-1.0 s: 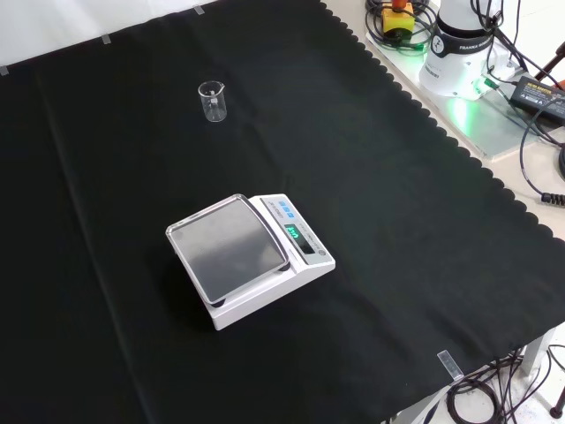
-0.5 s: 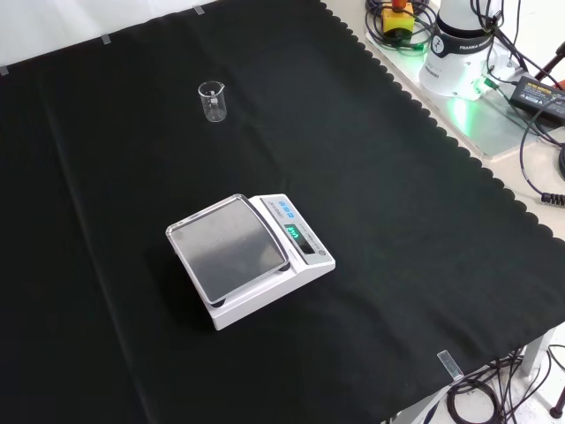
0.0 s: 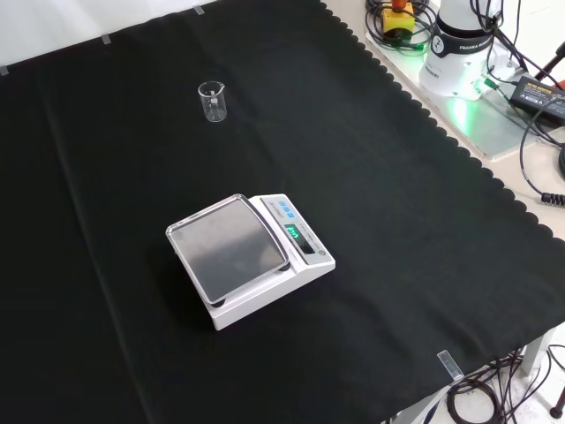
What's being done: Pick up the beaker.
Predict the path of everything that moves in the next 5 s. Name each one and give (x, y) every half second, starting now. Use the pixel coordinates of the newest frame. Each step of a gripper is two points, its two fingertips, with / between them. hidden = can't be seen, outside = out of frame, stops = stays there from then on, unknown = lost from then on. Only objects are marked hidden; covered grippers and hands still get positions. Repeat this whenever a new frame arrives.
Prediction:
robot gripper: outside outside outside (176, 18)/(241, 34) (167, 39)/(228, 57) (164, 55)/(220, 73) (164, 67)/(213, 85) (168, 76)/(213, 93) (174, 87)/(218, 102) (178, 93)/(225, 109) (184, 96)/(229, 111)

